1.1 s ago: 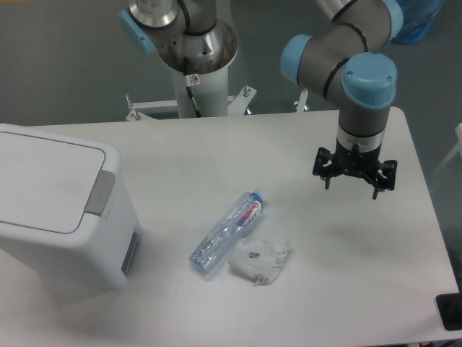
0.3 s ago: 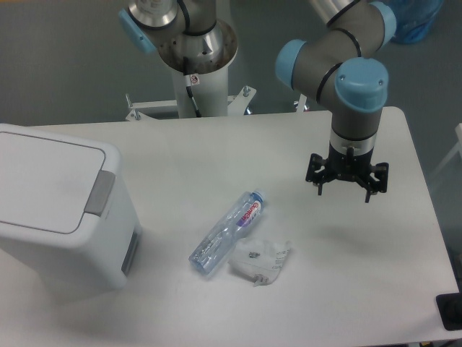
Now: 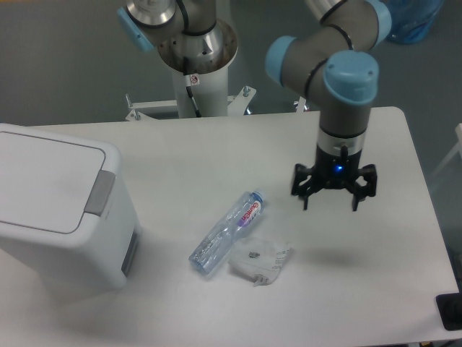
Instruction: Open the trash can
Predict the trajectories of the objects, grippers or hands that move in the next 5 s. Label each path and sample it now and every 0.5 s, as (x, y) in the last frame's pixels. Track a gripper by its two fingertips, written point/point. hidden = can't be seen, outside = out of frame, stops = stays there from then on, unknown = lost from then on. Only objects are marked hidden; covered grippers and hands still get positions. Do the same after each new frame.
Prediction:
gripper: (353, 207)/(308, 205) (305, 236)/(255, 240) (219, 229)/(162, 220) (174, 205)/(119, 192) (161, 208)/(107, 196) (156, 212)/(102, 200) (155, 210)/(101, 198) (157, 212)/(103, 200) (158, 211)/(104, 199) (190, 197)/(134, 190) (327, 191)/(278, 192)

